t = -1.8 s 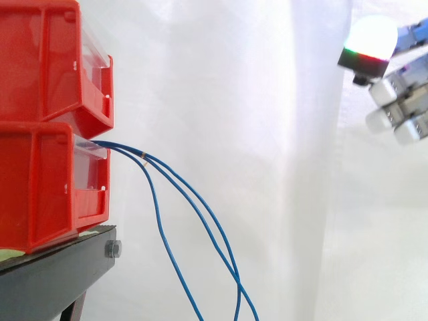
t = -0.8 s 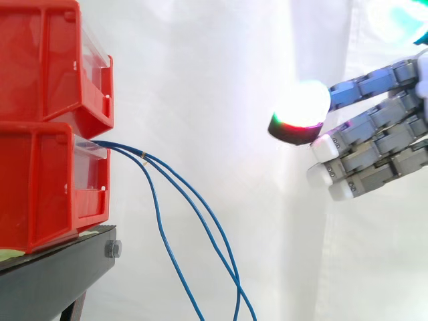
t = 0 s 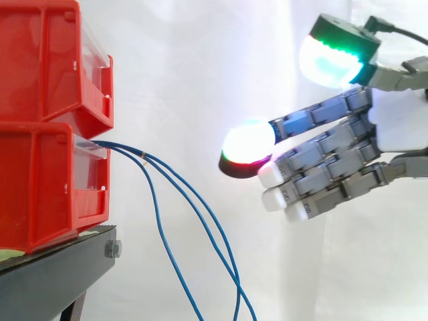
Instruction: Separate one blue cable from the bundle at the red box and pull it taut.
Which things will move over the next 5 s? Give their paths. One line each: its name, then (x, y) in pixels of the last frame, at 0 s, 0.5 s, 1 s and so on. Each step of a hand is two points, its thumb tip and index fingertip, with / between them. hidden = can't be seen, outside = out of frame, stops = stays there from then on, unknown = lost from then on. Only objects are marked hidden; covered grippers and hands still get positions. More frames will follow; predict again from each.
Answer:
blue cable: (199, 197) (199, 197) (199, 197) (199, 197) (199, 197) (199, 197) (200, 197) (207, 196) (217, 191) (218, 190) (215, 192)
blue cable with yellow tag: (197, 210) (197, 210) (197, 210) (197, 210) (197, 210) (197, 210) (197, 210) (205, 207) (215, 203) (215, 202) (211, 204)
blue cable: (158, 215) (158, 215) (158, 215) (158, 215) (158, 215) (158, 215) (160, 216) (182, 213) (204, 204) (208, 202) (203, 205)
five-fingered robot hand: (319, 67)/(245, 142) (307, 76)/(233, 151) (269, 110)/(202, 189) (244, 137)/(176, 217) (231, 150)/(161, 222) (220, 158)/(147, 222) (216, 159)/(140, 217) (219, 142)/(145, 195) (221, 129)/(152, 178) (217, 130)/(152, 174) (210, 134)/(147, 175)

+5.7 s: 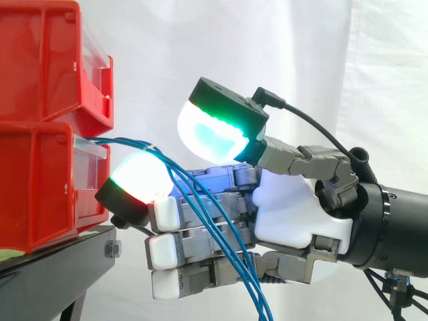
blue cable: (211, 194) (209, 191) (207, 187) (213, 186) (217, 184) (224, 182) (219, 185) (215, 190) (218, 187) (213, 189) (215, 188)
blue cable with yellow tag: (204, 206) (206, 200) (207, 194) (227, 188) (218, 199) (225, 196) (219, 201) (207, 207) (218, 205) (207, 208) (207, 209)
blue cable: (197, 209) (199, 204) (201, 199) (213, 190) (216, 186) (221, 186) (217, 188) (210, 191) (217, 187) (211, 190) (212, 190)
five-fingered robot hand: (200, 140)/(140, 176) (202, 146)/(148, 169) (204, 152)/(156, 162) (215, 152)/(173, 162) (228, 162)/(182, 165) (213, 127)/(182, 165) (208, 146)/(181, 169) (216, 166)/(181, 177) (222, 142)/(181, 168) (217, 162)/(177, 164) (218, 166)/(179, 164)

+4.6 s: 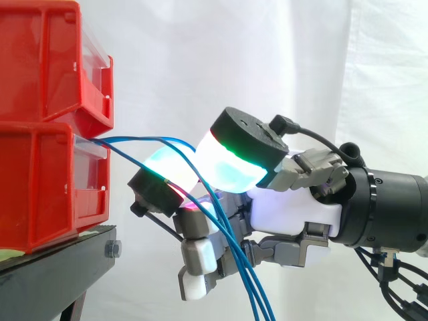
blue cable: (212, 190) (215, 188) (219, 186) (222, 184) (229, 179) (235, 174) (238, 174) (238, 176) (230, 184) stops
blue cable with yellow tag: (203, 209) (208, 209) (213, 208) (218, 207) (213, 210) (209, 212) (206, 214) (203, 216) (199, 216) (201, 217) (205, 213)
blue cable: (209, 191) (213, 189) (217, 188) (221, 187) (219, 192) (217, 198) (200, 200) (187, 201) stops
five-fingered robot hand: (216, 169)/(176, 164) (218, 165)/(179, 164) (220, 162)/(183, 164) (223, 159)/(187, 164) (236, 167)/(195, 164) (249, 174)/(203, 165) (233, 148)/(207, 171) (219, 130)/(211, 179) (215, 147)/(208, 192) (214, 150)/(206, 197) (216, 144)/(205, 191)

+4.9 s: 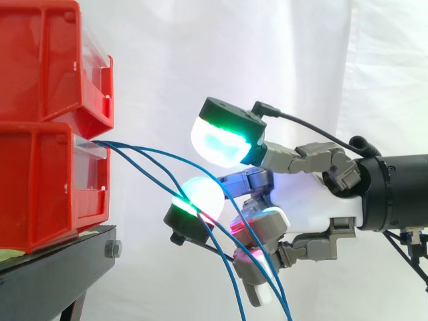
blue cable: (225, 190) (245, 173) (245, 175) (253, 167) (246, 172) (245, 172) (245, 173) (247, 173) (251, 168) (249, 157) (251, 161)
blue cable with yellow tag: (204, 214) (209, 211) (208, 213) (212, 212) (189, 219) (189, 219) (189, 219) (190, 219) stops
five-fingered robot hand: (213, 146)/(203, 195) (228, 135)/(215, 176) (230, 148)/(217, 177) (228, 119)/(223, 170) (229, 136)/(223, 179) (225, 134)/(220, 176) (222, 130)/(217, 175) (221, 132)/(215, 173) (221, 138)/(215, 168) (221, 125)/(213, 154) (224, 129)/(215, 157)

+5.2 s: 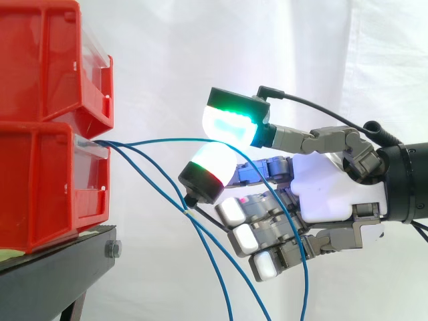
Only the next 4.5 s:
blue cable: (251, 162) (256, 162) (265, 161) (265, 161) (281, 152) (293, 138) (296, 122) (289, 123) stops
blue cable with yellow tag: (192, 218) (193, 217) (201, 216) (191, 218) (146, 224) (119, 228) (123, 225) (114, 224) stops
blue cable: (184, 203) (184, 203) (185, 203) (183, 203) (175, 199) (167, 195) (161, 192) (157, 193) stops
five-fingered robot hand: (225, 130)/(216, 159) (224, 128)/(215, 156) (225, 128)/(215, 155) (228, 129)/(219, 158) (248, 125)/(243, 155) (266, 114)/(264, 146) (275, 100)/(273, 131) (273, 101)/(268, 131) (272, 97)/(266, 128) (272, 97)/(266, 128)

